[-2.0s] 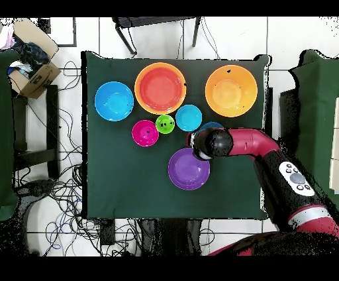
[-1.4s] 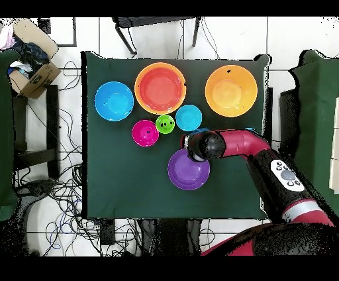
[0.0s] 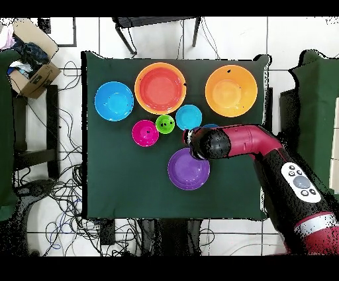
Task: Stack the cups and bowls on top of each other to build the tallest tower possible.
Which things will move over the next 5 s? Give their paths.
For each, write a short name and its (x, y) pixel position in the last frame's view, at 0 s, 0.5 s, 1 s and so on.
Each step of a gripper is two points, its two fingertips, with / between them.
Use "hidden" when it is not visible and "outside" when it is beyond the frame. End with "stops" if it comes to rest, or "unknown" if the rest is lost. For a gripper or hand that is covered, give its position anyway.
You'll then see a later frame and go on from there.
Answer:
gripper: (188, 134)/(198, 135) (184, 136)/(194, 137) (186, 134)/(196, 134) (191, 129)/(201, 129) (192, 129)/(202, 130) (194, 130)/(204, 130) (194, 130)/(203, 130) (191, 131)/(200, 131) (187, 132)/(196, 132) stops

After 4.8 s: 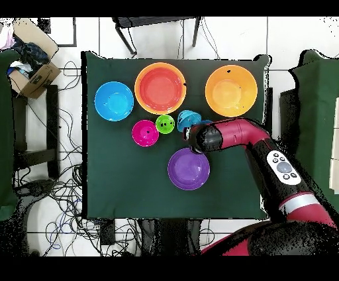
translucent blue bowl: (207, 134) (209, 134) (210, 134) (212, 135) (217, 133) (220, 132) (212, 127) (194, 110) (180, 99) (171, 94) (171, 99)
teal cup: (190, 122) (190, 121) (191, 121) (191, 120) (193, 119) (194, 118) (194, 117) (195, 116) stops
gripper: (191, 131)/(195, 132) (196, 132)/(196, 132) (197, 133)/(197, 133) (199, 132)/(199, 132) (205, 129)/(205, 129) (207, 128)/(207, 128) (202, 124)/(202, 124) (183, 107)/(183, 107) (162, 93)/(162, 93) (157, 89)/(157, 89) (158, 98)/(158, 98)

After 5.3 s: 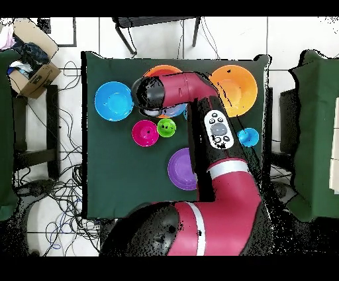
translucent blue bowl: (171, 102) (165, 101) (160, 97) (160, 92) (163, 91) (163, 92) (162, 92) stops
gripper: (157, 101)/(157, 101) (151, 98)/(151, 98) (146, 90)/(146, 90) (148, 82)/(148, 82) (154, 83)/(154, 83) (156, 85)/(156, 85) (152, 85)/(152, 85) (153, 87)/(153, 87) (152, 89)/(152, 89) (150, 88)/(150, 88) (145, 86)/(155, 88)

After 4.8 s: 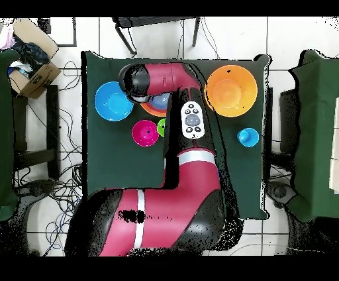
gripper: (149, 87)/(150, 87) (145, 86)/(155, 89) (144, 84)/(154, 87) (138, 69)/(149, 74) (139, 64)/(151, 68) (144, 76)/(155, 81) (145, 92)/(156, 96) (145, 94)/(156, 98) (150, 91)/(161, 96) (153, 95)/(163, 100) (152, 98)/(162, 103)

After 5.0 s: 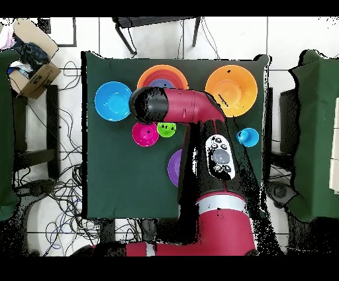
gripper: (152, 98)/(162, 103) (152, 101)/(162, 105) (155, 108)/(164, 112) (156, 115)/(165, 119) (156, 118)/(166, 122) (156, 117)/(166, 120) (156, 115)/(166, 119) (156, 115)/(166, 119) (156, 117)/(166, 121) (156, 121)/(166, 124) (160, 123)/(162, 124)

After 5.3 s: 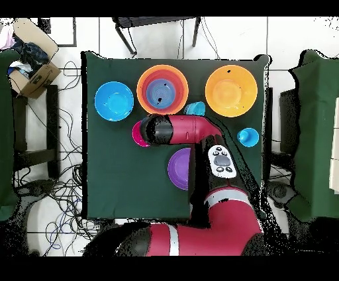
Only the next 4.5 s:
gripper: (162, 123)/(162, 123) (167, 122)/(167, 122) (166, 122)/(166, 122) (167, 120)/(167, 120) (168, 118)/(168, 118) (164, 117)/(171, 120) (163, 117)/(172, 121) (163, 120)/(173, 124) (164, 127)/(174, 130) (166, 129)/(175, 132)

